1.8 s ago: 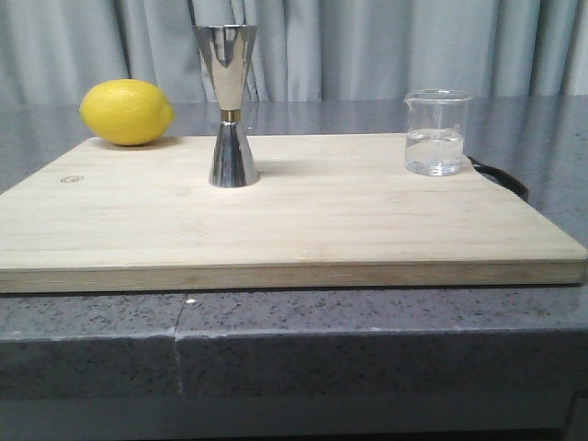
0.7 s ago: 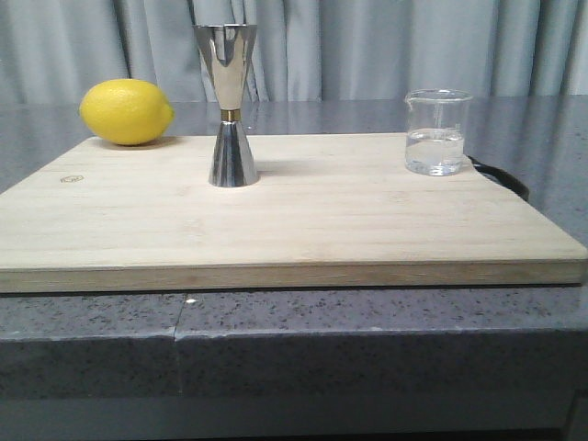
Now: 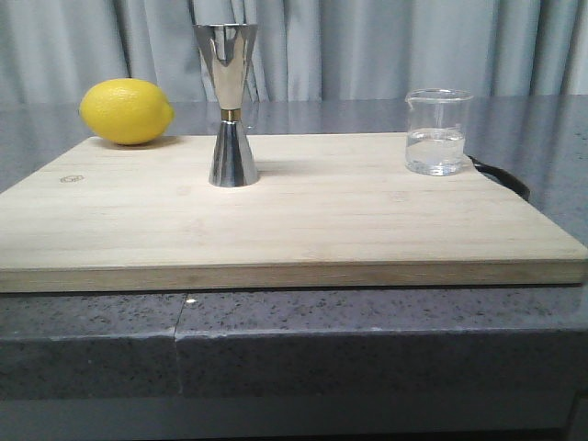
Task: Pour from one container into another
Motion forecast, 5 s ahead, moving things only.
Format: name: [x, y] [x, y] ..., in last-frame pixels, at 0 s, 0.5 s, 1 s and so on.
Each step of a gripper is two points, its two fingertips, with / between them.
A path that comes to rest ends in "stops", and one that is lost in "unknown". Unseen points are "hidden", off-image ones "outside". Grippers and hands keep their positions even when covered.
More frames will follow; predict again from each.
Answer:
steel double-cone jigger: [230, 107] [230, 107] [230, 107] [230, 107] [230, 107] [230, 107] [231, 79] [228, 44] [220, 26] [221, 30] [222, 33]
robot's left gripper: outside [101, 46]/[150, 51] [164, 80]/[221, 85] [191, 93]/[247, 96] [226, 110]/[279, 115] [236, 120]/[272, 123] [249, 103]/[264, 105] [233, 38]/[249, 37] [230, 33]/[245, 30] [230, 35]/[245, 33] [233, 40]/[248, 39]
robot's right gripper: outside outside outside outside outside outside outside [529, 57]/outside [446, 123]/[508, 113] [414, 137]/[473, 125] [387, 131]/[442, 120]

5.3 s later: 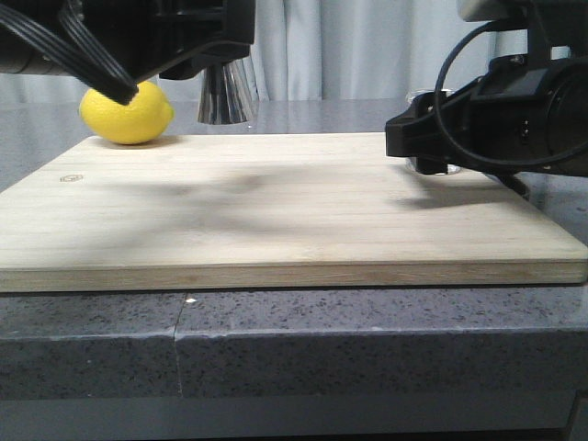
steel double-cone jigger: [222, 34] [222, 35] [230, 44] [237, 53] [240, 61] [250, 63] [258, 64] [259, 65] [260, 66] stops
robot's left gripper: [233, 40]/[248, 39] [233, 41]/[248, 40] [234, 55]/[249, 54] [250, 65]/[265, 64] [252, 72]/[268, 72] [261, 73]/[276, 72] [274, 74]/[289, 73] [275, 75]/[290, 74] [276, 75]/[291, 74] [278, 76]/[294, 75] [281, 76]/[296, 76]
robot's right gripper: [389, 134]/[438, 124] [389, 129]/[428, 120] outside outside outside outside outside outside outside outside outside

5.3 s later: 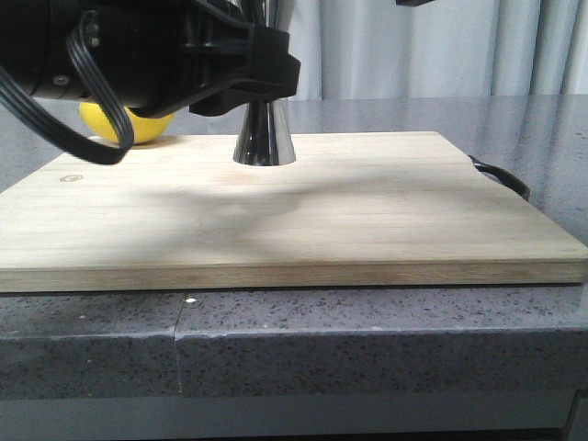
steel double-cone jigger: [265, 69] [265, 69] [265, 69] [265, 69] [265, 69] [265, 69] [265, 69] [265, 69] [214, 68] [169, 112] [162, 118]
small glass beaker: hidden hidden hidden [417, 91] [410, 119] [407, 127] [404, 128] stops
robot's left gripper: [282, 77]/[297, 76] [282, 77]/[297, 76] [282, 77]/[297, 76] [282, 77]/[298, 76] [282, 77]/[298, 76] [282, 77]/[298, 76] [282, 77]/[298, 76] [282, 76]/[298, 76] [223, 75]/[237, 74] [184, 127]/[197, 129] [176, 131]/[189, 133]
robot's right gripper: outside outside outside [399, 78]/[426, 76] [379, 124]/[402, 117] [373, 130]/[395, 122] [366, 121]/[403, 109] outside outside stops

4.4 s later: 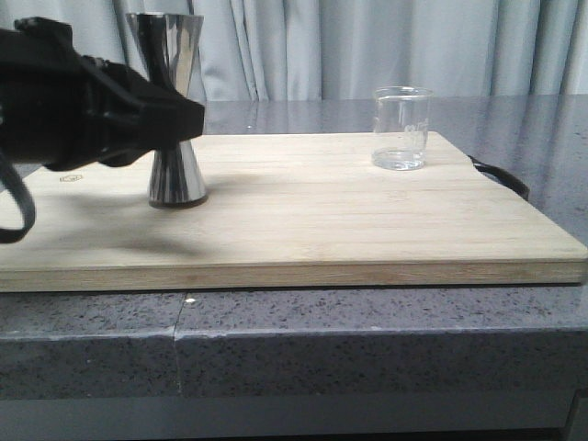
steel double-cone jigger: [170, 110] [164, 117] [159, 121] stops
robot's left gripper: [186, 119]/[200, 120] [177, 130]/[190, 132] [172, 132]/[193, 135] [162, 131]/[205, 140] [143, 119]/[190, 129] [38, 99]/[88, 109] outside stops

